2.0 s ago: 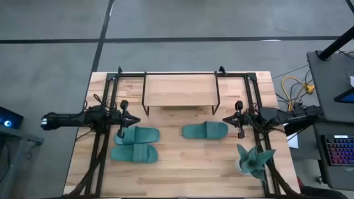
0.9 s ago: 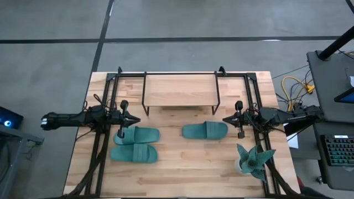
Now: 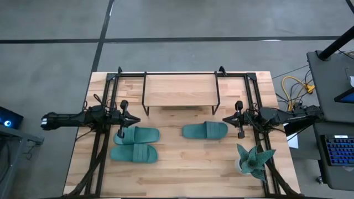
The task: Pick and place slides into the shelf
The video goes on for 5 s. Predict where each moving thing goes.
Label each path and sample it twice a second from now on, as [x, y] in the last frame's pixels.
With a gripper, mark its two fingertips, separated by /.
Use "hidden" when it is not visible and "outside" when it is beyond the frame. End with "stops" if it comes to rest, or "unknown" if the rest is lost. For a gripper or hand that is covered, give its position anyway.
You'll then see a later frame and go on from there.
robot's left gripper: [141, 121]/[141, 121] [141, 121]/[141, 121] [141, 121]/[141, 121] [141, 121]/[141, 121] [141, 121]/[141, 121] [141, 121]/[141, 121] [141, 121]/[141, 121] [141, 121]/[141, 121] [141, 121]/[141, 121] [141, 120]/[141, 121] [137, 113]/[136, 116]
robot's right gripper: [222, 120]/[222, 120] [222, 120]/[222, 120] [222, 120]/[222, 120] [222, 120]/[222, 120] [222, 120]/[222, 120] [222, 120]/[222, 120] [222, 120]/[222, 120] [222, 120]/[222, 120] [222, 120]/[222, 120] [223, 119]/[223, 119] [229, 112]/[229, 109]

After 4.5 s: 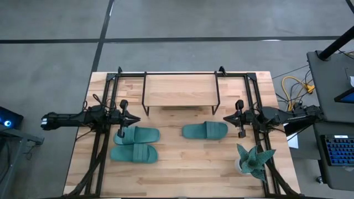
robot's left gripper: [141, 120]/[141, 121] [137, 113]/[136, 116] [132, 106]/[131, 115] [136, 108]/[136, 117] stops
robot's right gripper: [223, 119]/[223, 119] [229, 112]/[229, 109] [222, 106]/[223, 99] [218, 103]/[220, 99] [220, 109]/[222, 107] [220, 119]/[222, 118] [217, 125]/[222, 124] [215, 127]/[219, 126] [213, 127]/[216, 126] stops

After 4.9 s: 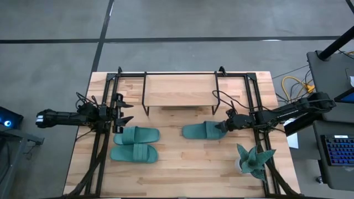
teal slide sandal: [205, 130] [201, 126] [198, 121] [194, 116] [192, 111] [192, 105] [194, 103] [196, 100] [197, 98] stops
robot's left gripper: [136, 108]/[136, 117] [136, 108]/[136, 117] [136, 108]/[136, 117] [139, 110]/[141, 118] [145, 100]/[148, 106] [157, 97]/[159, 101] [165, 98]/[167, 99] [167, 100]/[168, 98] [168, 99]/[170, 97] [170, 98]/[171, 97] [170, 96]/[170, 95]
robot's right gripper: [215, 126]/[216, 126] [214, 125]/[214, 125] [208, 120]/[208, 120] [205, 114]/[205, 114] [205, 110]/[205, 110] [206, 105]/[206, 105] [207, 102]/[207, 102] [209, 101]/[209, 100] [210, 97]/[210, 97] stops

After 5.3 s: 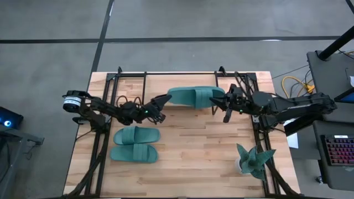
teal slide sandal: [197, 96] [197, 96] [196, 95] [192, 90] [187, 84] [184, 80] [187, 85] [190, 90] [192, 93] [194, 96] [197, 100]
robot's left gripper: [171, 96]/[172, 94] [175, 96]/[175, 95] [176, 92]/[176, 93] [169, 85]/[169, 85] [169, 85]/[169, 86] [167, 87]/[167, 88] [169, 91]/[169, 92] [171, 93]/[171, 94] [173, 95]/[173, 96] [173, 94]/[174, 97] [167, 99]/[168, 105]
robot's right gripper: [210, 98]/[210, 98] [210, 97]/[210, 97] [210, 97]/[210, 96] [215, 93]/[216, 89] [211, 103]/[214, 95] [205, 104]/[207, 98] [206, 99]/[208, 94] [210, 95]/[212, 90] [209, 97]/[211, 91] [209, 95]/[209, 95] [212, 98]/[212, 97]

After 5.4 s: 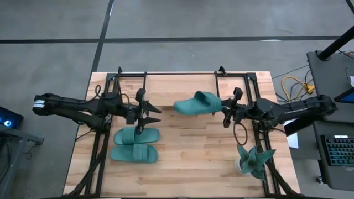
teal slide sandal: [199, 104] [197, 105] [198, 104] [197, 105] [196, 104] [196, 102] [195, 97] [192, 83] [189, 79] [189, 76] [186, 75]
robot's left gripper: [161, 112]/[160, 119] [169, 109]/[168, 116] [174, 97]/[174, 110] [175, 95]/[175, 107] [184, 100]/[183, 112] [186, 106]/[185, 109] [184, 99]/[184, 100] [182, 91]/[182, 92] [183, 88]/[184, 89] [189, 87]/[190, 88] [186, 86]/[187, 87]
robot's right gripper: [213, 104]/[213, 103] [211, 106]/[211, 105] [211, 108]/[211, 107] [210, 108]/[211, 107] [211, 105]/[211, 104] [211, 104]/[211, 104] [213, 98]/[215, 94] [219, 89]/[222, 86] [218, 93]/[221, 90] [226, 87]/[228, 85] [220, 97]/[222, 93]

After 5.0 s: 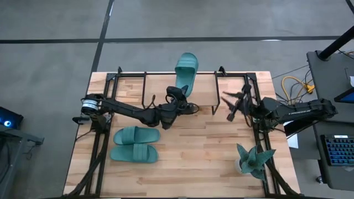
teal slide sandal: [186, 75] [179, 77] [180, 79] [186, 81] [187, 79] [187, 77] [186, 77] [186, 78] [190, 77] [195, 79] [199, 83]
robot's left gripper: [186, 86]/[187, 87] [181, 88]/[181, 89] [182, 90]/[182, 90] [186, 92]/[186, 93] [187, 91]/[186, 92] [187, 90]/[186, 91] [186, 90]/[186, 90] [186, 90]/[186, 91] [182, 88]/[183, 93] [170, 95]/[173, 104] [165, 96]/[168, 105]
robot's right gripper: [220, 97]/[222, 93] [215, 101]/[218, 95] [210, 102]/[212, 97] [201, 92]/[203, 87] [195, 82]/[197, 76] [191, 76]/[192, 70] [192, 71]/[193, 66] [193, 68]/[193, 68] [195, 67]/[195, 67] [199, 70]/[199, 70] [204, 75]/[204, 75]

